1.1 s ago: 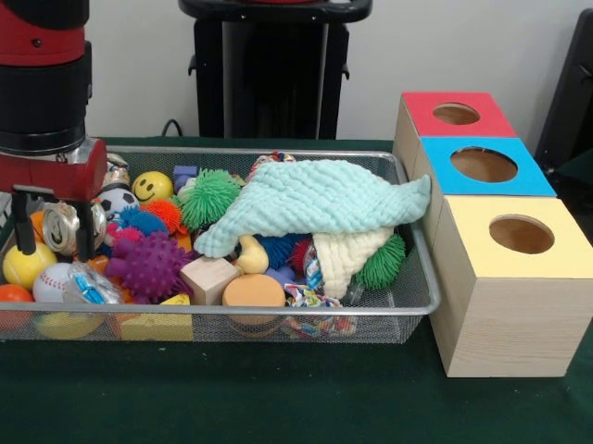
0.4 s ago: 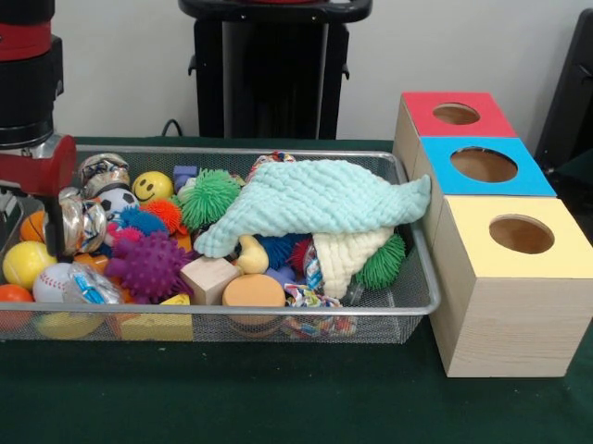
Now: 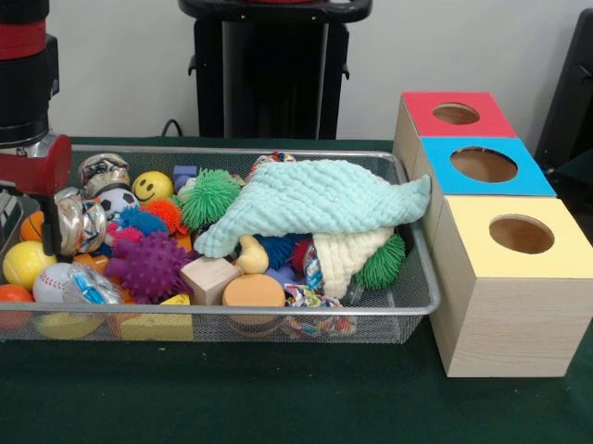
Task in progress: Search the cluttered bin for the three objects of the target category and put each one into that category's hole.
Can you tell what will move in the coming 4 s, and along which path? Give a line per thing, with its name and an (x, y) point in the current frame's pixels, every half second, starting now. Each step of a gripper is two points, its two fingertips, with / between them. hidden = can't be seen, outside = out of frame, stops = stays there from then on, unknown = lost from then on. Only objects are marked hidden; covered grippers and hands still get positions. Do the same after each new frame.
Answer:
gripper: (34, 251)/outside (39, 252)/outside (60, 256)/(16, 251) (67, 258)/(23, 253) (82, 267)/(38, 263) (113, 284)/(68, 281) (118, 292)/(73, 289) (109, 290)/(64, 287) (90, 287)/(45, 284)

